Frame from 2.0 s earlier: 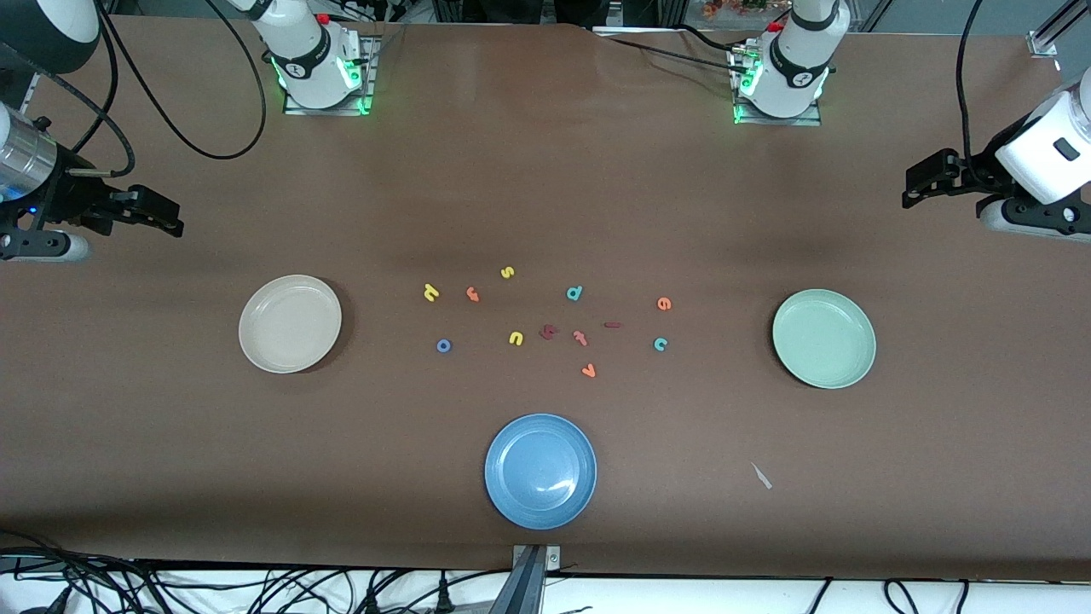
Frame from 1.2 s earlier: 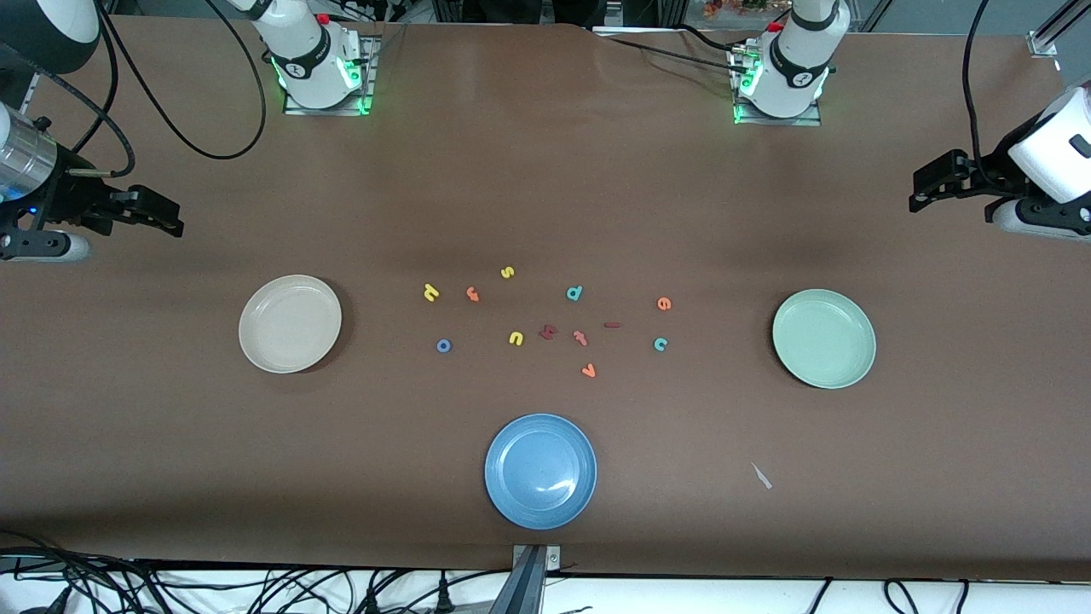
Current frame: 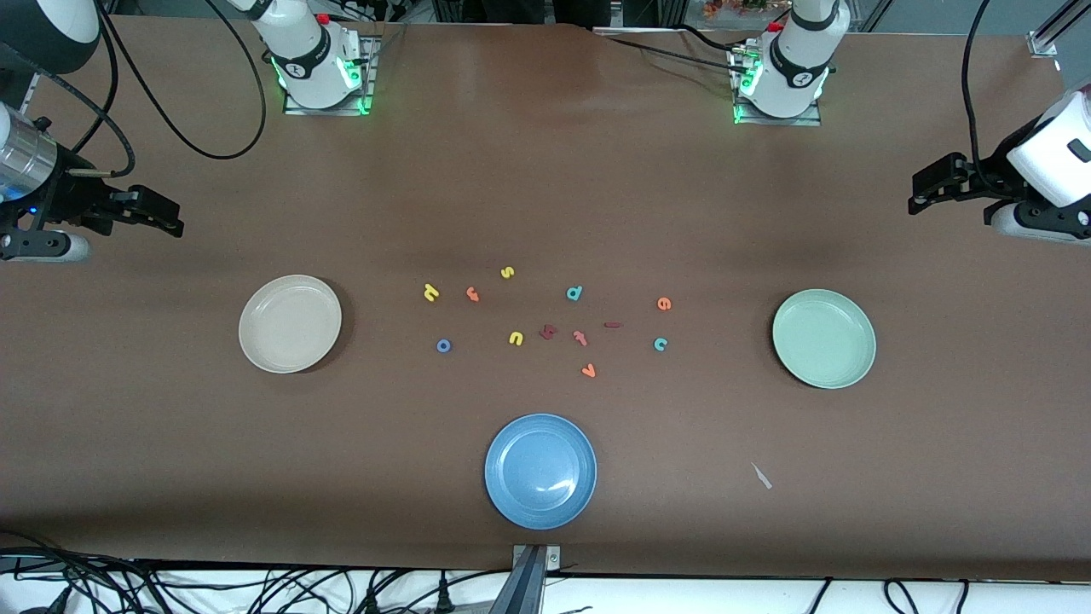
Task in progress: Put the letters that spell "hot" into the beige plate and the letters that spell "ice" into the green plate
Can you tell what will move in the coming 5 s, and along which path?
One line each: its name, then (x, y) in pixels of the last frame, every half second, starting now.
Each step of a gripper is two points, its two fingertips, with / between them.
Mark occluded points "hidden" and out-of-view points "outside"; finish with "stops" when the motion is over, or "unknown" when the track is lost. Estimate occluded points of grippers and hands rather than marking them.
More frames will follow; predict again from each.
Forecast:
robot's left gripper: (911, 208)/(980, 217) (912, 208)/(981, 217) (912, 208)/(981, 217) (915, 208)/(984, 217) (919, 208)/(989, 217) (920, 208)/(989, 217) (918, 208)/(988, 217) (916, 209)/(986, 218) (917, 209)/(986, 218) (919, 209)/(989, 218) (931, 208)/(1002, 217)

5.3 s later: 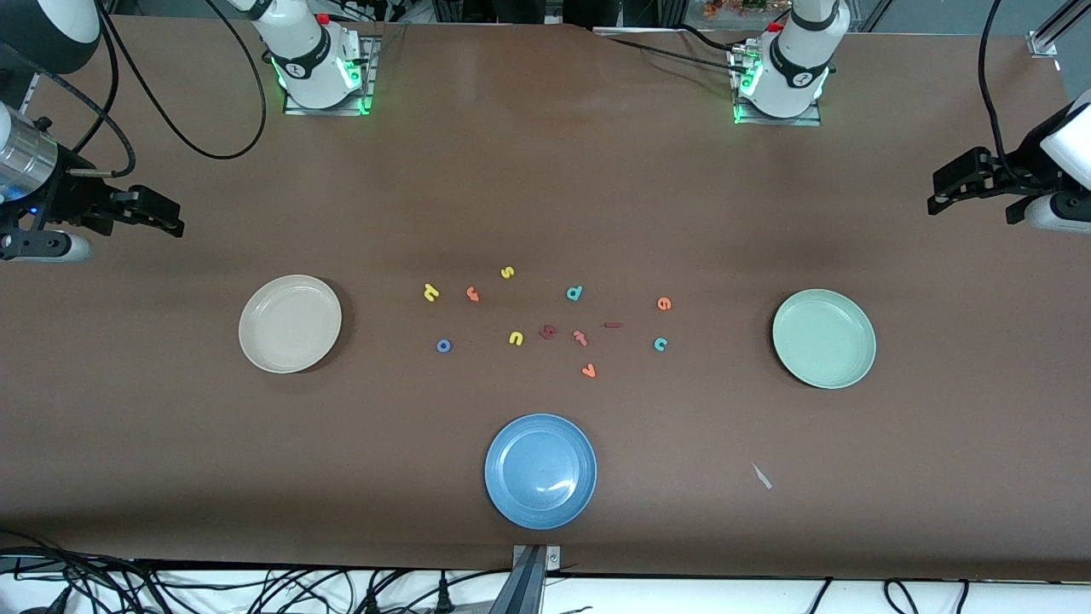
robot's left gripper: (930, 208)/(1002, 217) (916, 208)/(987, 219) (815, 236)/(878, 255) (724, 295)/(775, 314) (646, 320)/(695, 332) (657, 335)/(706, 345) (652, 337)/(698, 347) (640, 324)/(675, 333) (648, 332)/(678, 341) (641, 337)/(666, 345) (647, 340)/(657, 343)
robot's right gripper: (115, 230)/(179, 231) (115, 230)/(179, 231) (115, 230)/(179, 231) (118, 235)/(182, 236) (205, 254)/(266, 247) (275, 261)/(332, 253) (325, 277)/(378, 265) (366, 290)/(414, 275) (382, 296)/(423, 273) (410, 304)/(445, 277) (419, 308)/(450, 278)

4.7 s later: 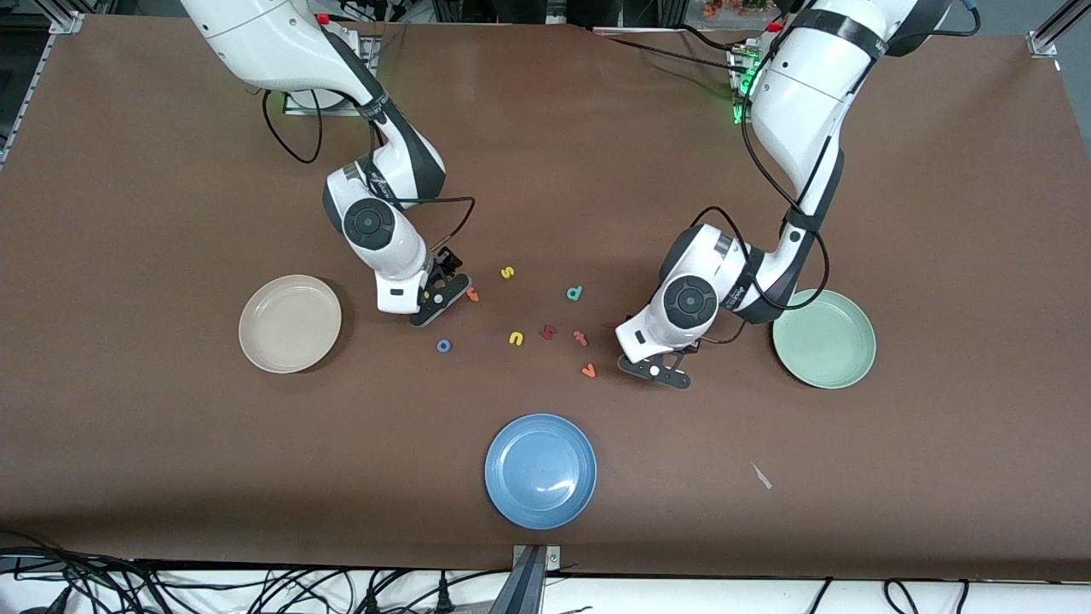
robot's left gripper: (642, 337)/(663, 344) (648, 341)/(658, 344) (700, 343)/(710, 346) (777, 336)/(788, 339) (802, 341)/(813, 344) (799, 343)/(826, 352) (727, 328)/(772, 344) (656, 308)/(700, 313) (646, 304)/(680, 308) (654, 304)/(672, 306) (658, 305)/(670, 306)
robot's right gripper: (417, 306)/(450, 278) (419, 309)/(448, 279) (419, 310)/(444, 282) (418, 309)/(437, 287) (420, 308)/(434, 291) (423, 303)/(431, 294) (410, 302)/(418, 293) (328, 307)/(339, 298) (282, 312)/(294, 307) (276, 318)/(303, 309) (298, 308)/(340, 304)

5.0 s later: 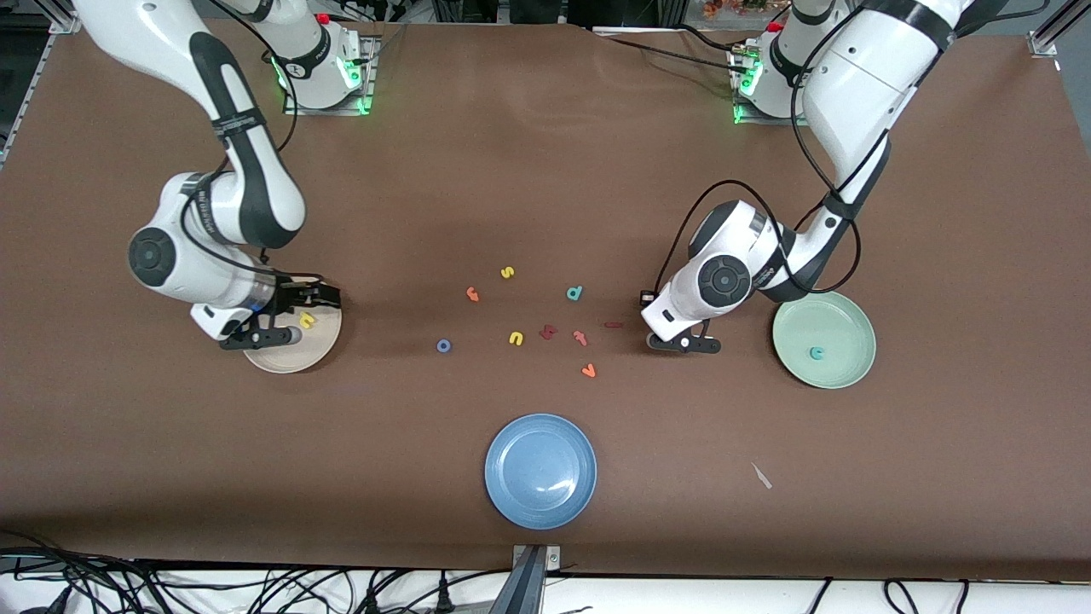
robot's left gripper: (658, 305)/(669, 306) (719, 319)/(732, 321) (794, 332)/(806, 335) (811, 322)/(823, 324) (808, 316)/(822, 319) (793, 318)/(832, 327) (726, 301)/(770, 322) (658, 291)/(689, 326) (615, 287)/(634, 327) (610, 301)/(620, 334) (609, 303)/(615, 331)
robot's right gripper: (295, 309)/(337, 304) (368, 285)/(412, 285) (402, 277)/(447, 272) (443, 291)/(486, 281) (448, 294)/(489, 282) (456, 298)/(485, 287) (458, 299)/(484, 290) (463, 299)/(476, 294) (466, 299)/(474, 296) (413, 303)/(422, 300) (322, 316)/(331, 311)

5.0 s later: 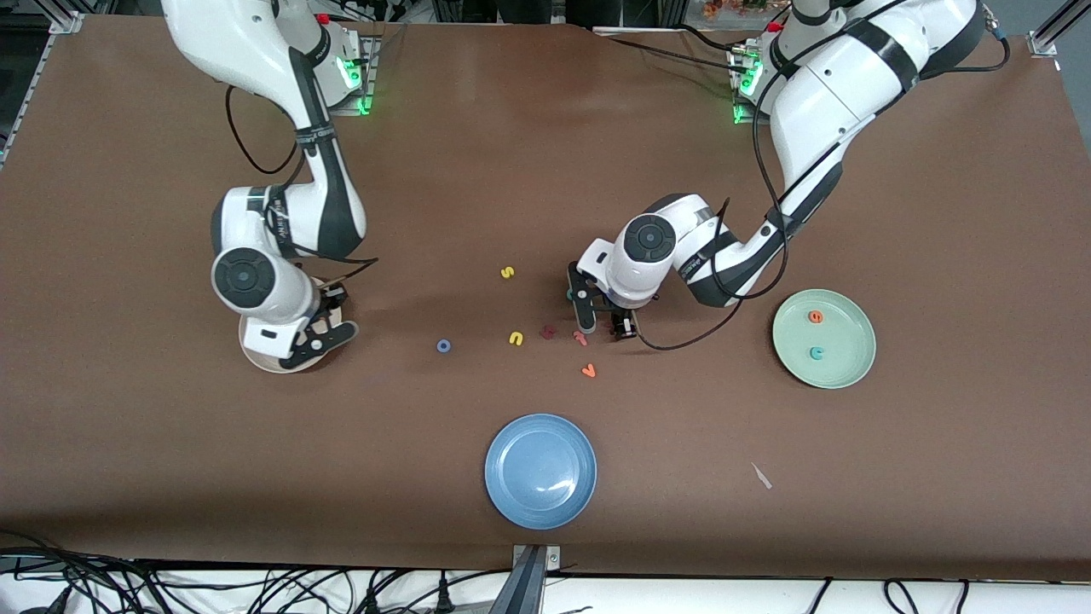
robot's left gripper: (608, 303)/(615, 330) (608, 307)/(613, 327) (609, 314)/(612, 326) (615, 326)/(616, 330) (676, 328)/(677, 331) (778, 340)/(779, 344) (832, 342)/(834, 345) (844, 346)/(845, 349) (841, 340)/(848, 361) (824, 335)/(832, 363) (824, 346)/(836, 369)
robot's right gripper: (316, 317)/(325, 312) (275, 324)/(294, 315) (311, 321)/(354, 300) (345, 328)/(388, 307) (407, 337)/(450, 323) (415, 343)/(455, 330) (423, 347)/(460, 335) (426, 349)/(460, 337) stops

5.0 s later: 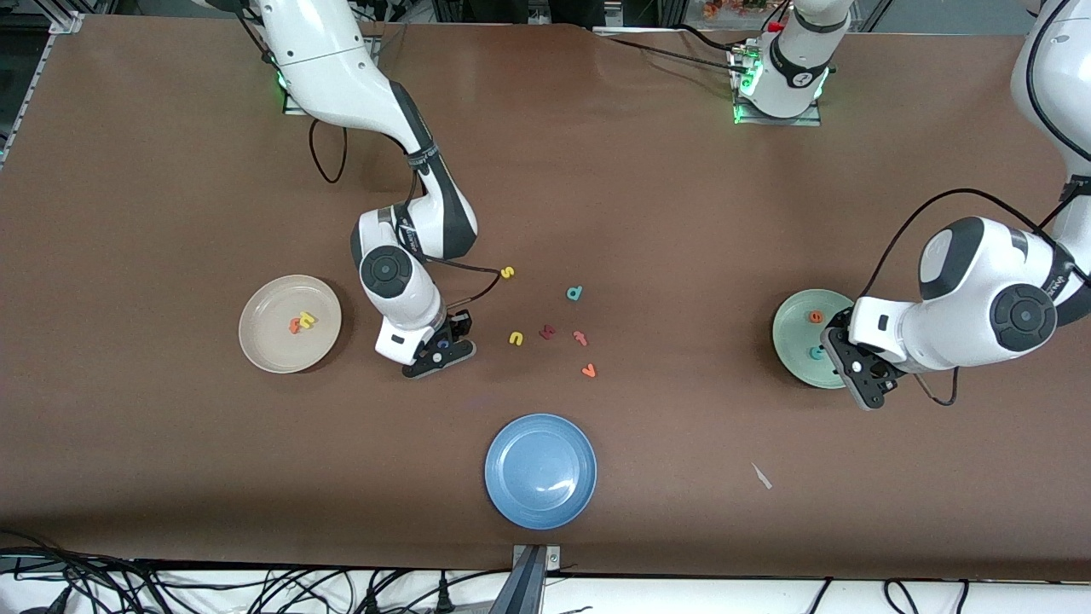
robot's left gripper: (824, 346)/(837, 368) (859, 338)/(881, 355) (866, 317)/(895, 322) (828, 309)/(871, 308) (813, 294)/(875, 291) (846, 279)/(909, 284) (862, 222)/(930, 231) (858, 219)/(924, 229) (863, 210)/(930, 219) (864, 213)/(930, 222) (858, 219)/(923, 228)
robot's right gripper: (434, 349)/(455, 341) (434, 349)/(452, 342) (436, 349)/(450, 344) (436, 349)/(449, 344) (403, 348)/(415, 341) (314, 347)/(327, 339) (286, 335)/(312, 320) (298, 343)/(341, 323) (317, 332)/(363, 320) (307, 322)/(356, 318) (197, 274)/(256, 269)

